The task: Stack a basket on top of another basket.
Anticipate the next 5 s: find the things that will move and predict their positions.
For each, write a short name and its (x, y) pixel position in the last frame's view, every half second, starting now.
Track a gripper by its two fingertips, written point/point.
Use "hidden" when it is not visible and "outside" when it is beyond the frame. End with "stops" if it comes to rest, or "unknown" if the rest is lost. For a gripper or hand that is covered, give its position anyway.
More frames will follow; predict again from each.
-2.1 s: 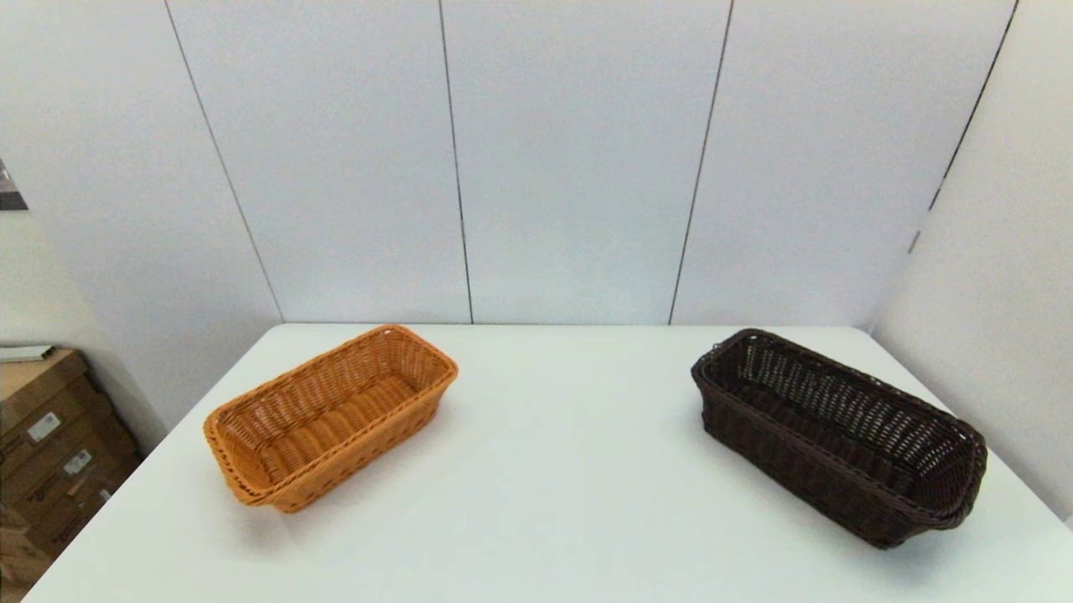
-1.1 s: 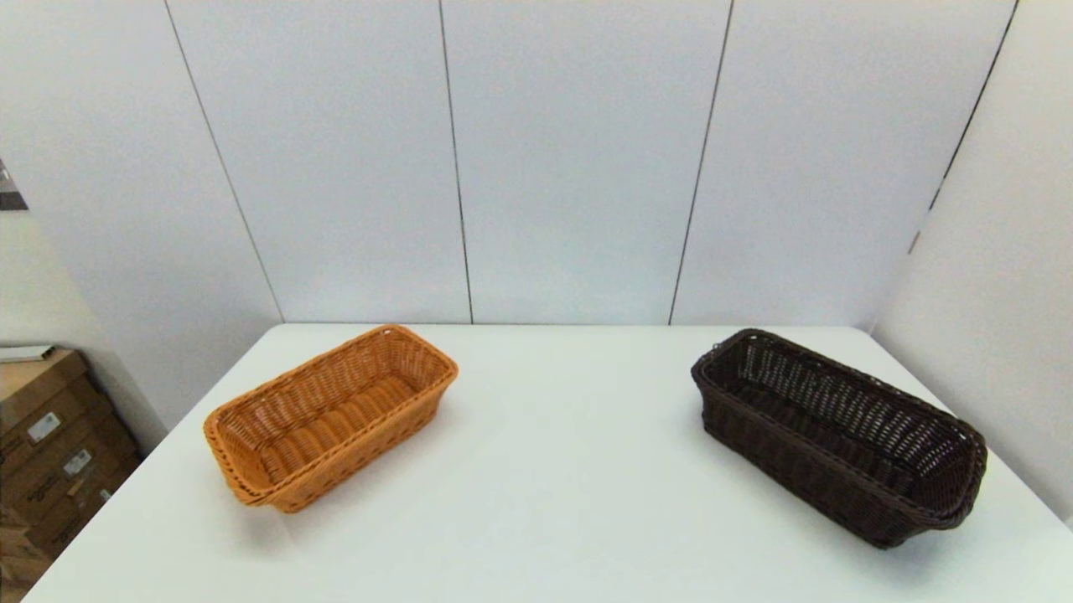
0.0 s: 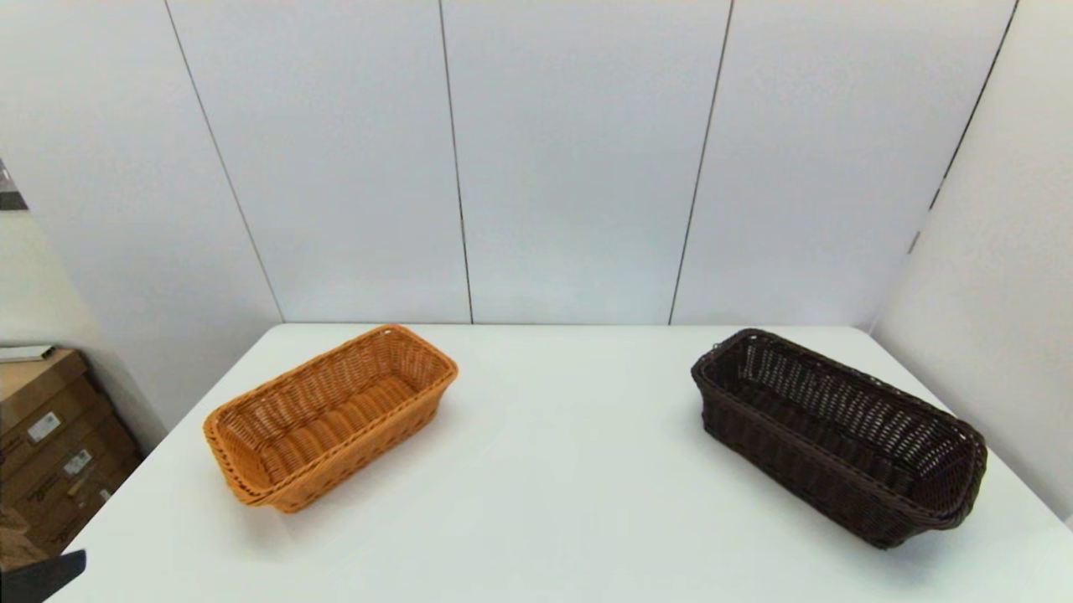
orange wicker basket: (330, 415) (330, 415) (330, 415) (330, 415) (330, 415) (332, 414) (335, 412) (342, 411) (387, 417) (432, 423) (479, 435)
robot's left gripper: outside/(92, 548) (115, 489)/(229, 436) (199, 482)/(287, 426) (202, 484)/(283, 429) (208, 501)/(285, 447) (209, 515)/(286, 460) (233, 505)/(279, 473) (262, 492)/(272, 485) (282, 467)/(292, 460) (323, 450)/(333, 445) (371, 460)/(380, 458)

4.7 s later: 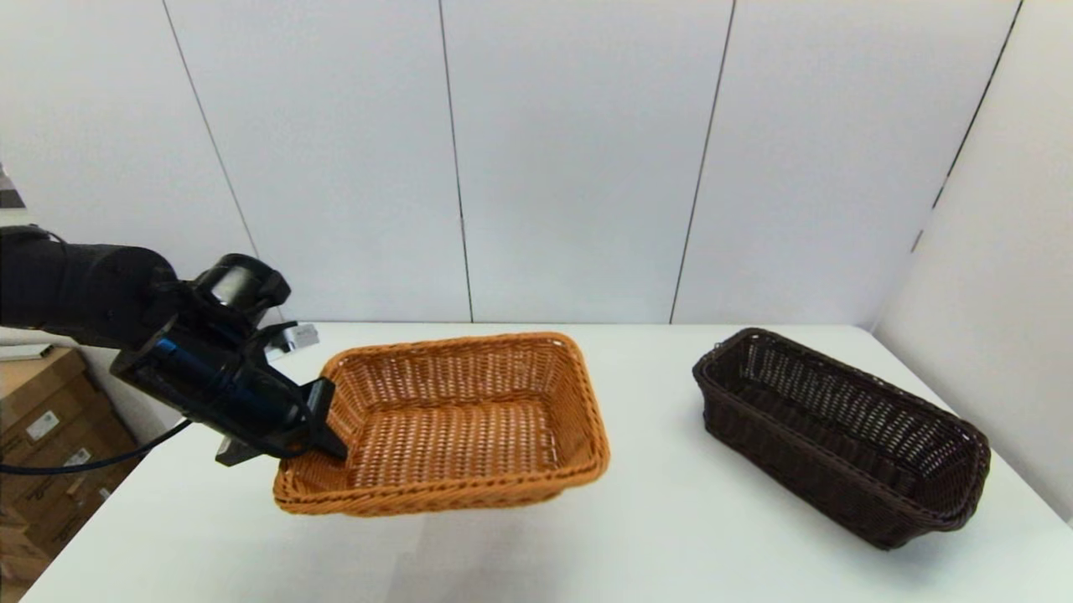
orange wicker basket: (448, 425) (495, 440) (518, 439) (540, 438) (562, 437) (567, 445) stops
robot's left gripper: (337, 463)/(347, 459) (383, 459)/(393, 457) (422, 465)/(431, 463) (441, 461)/(451, 458) (455, 456)/(464, 454) (460, 464)/(469, 462) (462, 465)/(471, 462) (452, 466)/(482, 458) (420, 427)/(474, 408) (250, 407)/(338, 379) outside

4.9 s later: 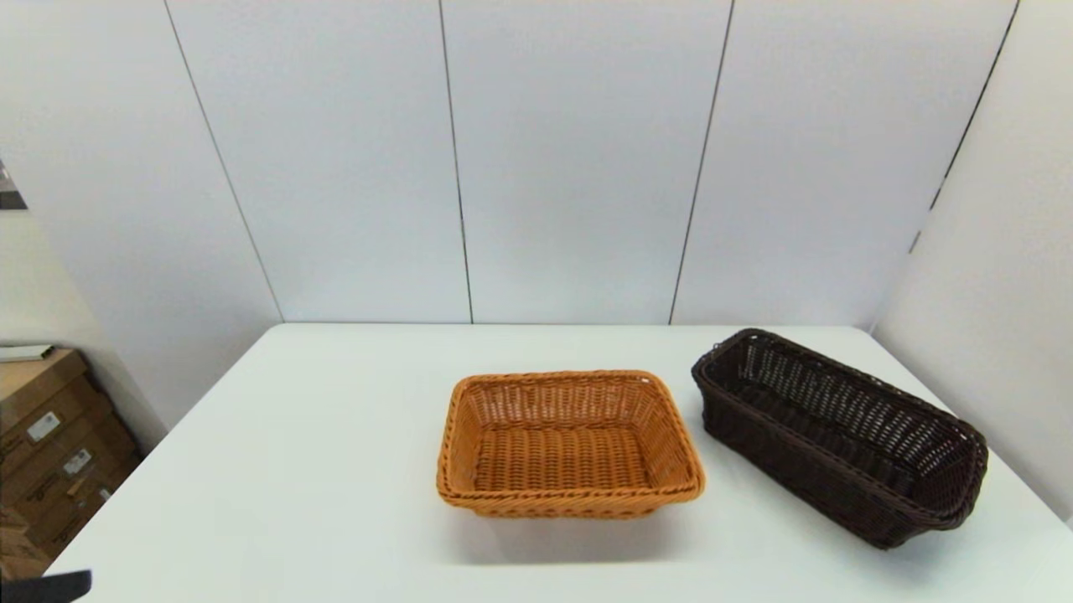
robot's left gripper: outside/(85, 588) outside outside outside outside stops
robot's right gripper: outside outside outside outside outside outside outside outside outside (1068, 533)/outside (965, 452)/outside

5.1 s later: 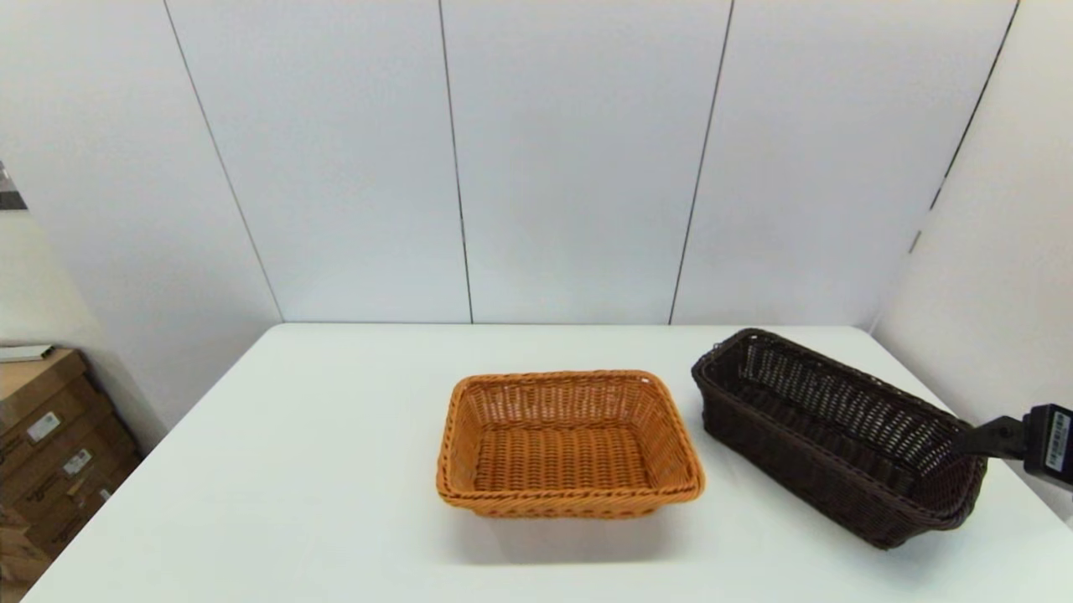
dark brown wicker basket: (838, 435) (838, 435) (838, 435) (838, 435) (838, 435) (838, 431) (853, 410) (871, 370) (843, 328) (738, 352) (660, 373)
robot's right gripper: (960, 449)/outside (923, 448)/(1028, 511) (900, 475)/(998, 536) (880, 494)/(973, 555) (895, 502)/(957, 544) (925, 503)/(937, 512) (933, 470)/(943, 479) (962, 427)/(973, 437) (939, 387)/(950, 397) (848, 394)/(859, 402) (762, 411)/(773, 417)

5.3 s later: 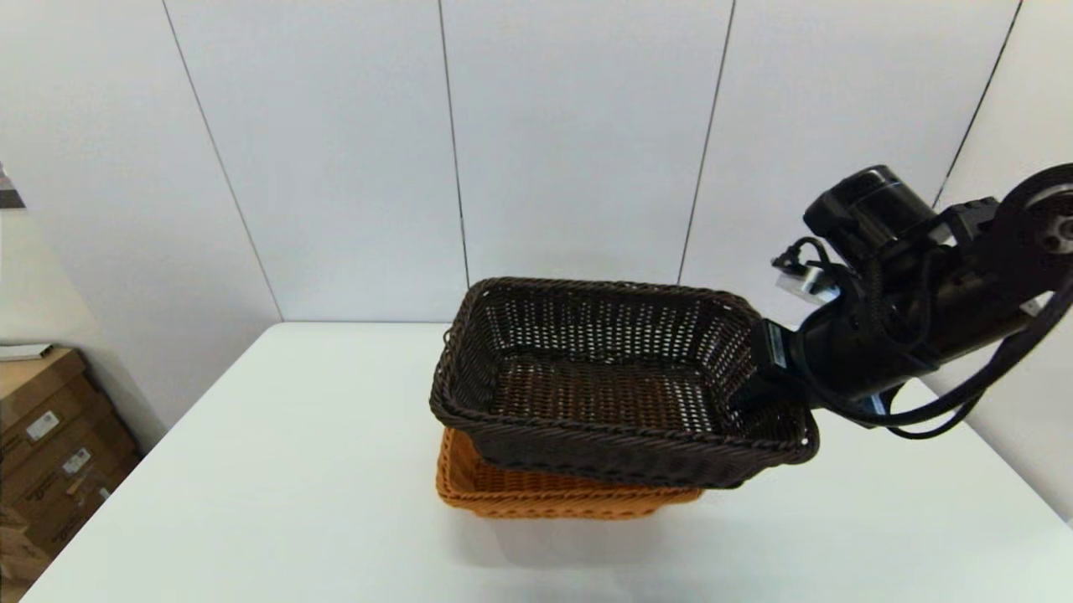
dark brown wicker basket: (619, 384) (602, 400) (578, 399) (568, 405) (563, 405) (559, 403) (570, 401) (570, 404) (568, 408) stops
robot's right gripper: (735, 406)/(746, 411) (711, 408)/(721, 412) (684, 409)/(694, 412) (673, 417)/(683, 420) (665, 406)/(675, 409) (661, 409)/(670, 412) (669, 409)/(678, 412) (669, 413)/(678, 416) (667, 419)/(676, 423) (667, 427)/(676, 430) (658, 423)/(684, 432)

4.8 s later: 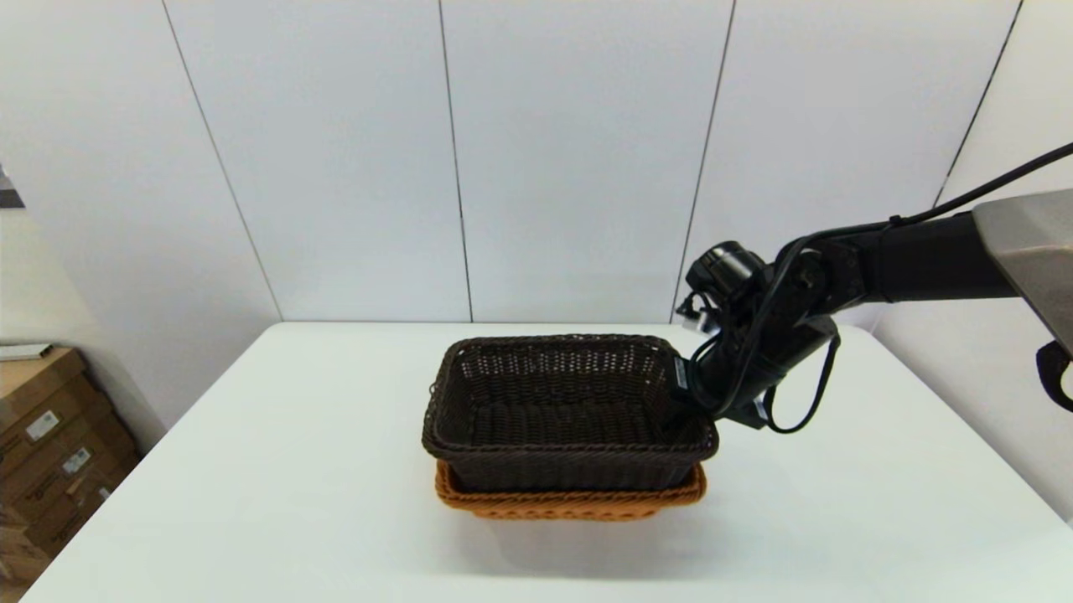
robot's right gripper: (666, 428)/(676, 431) (649, 416)/(694, 431) (663, 367)/(724, 390) (720, 324)/(798, 352) (981, 441)/outside outside outside outside outside outside outside

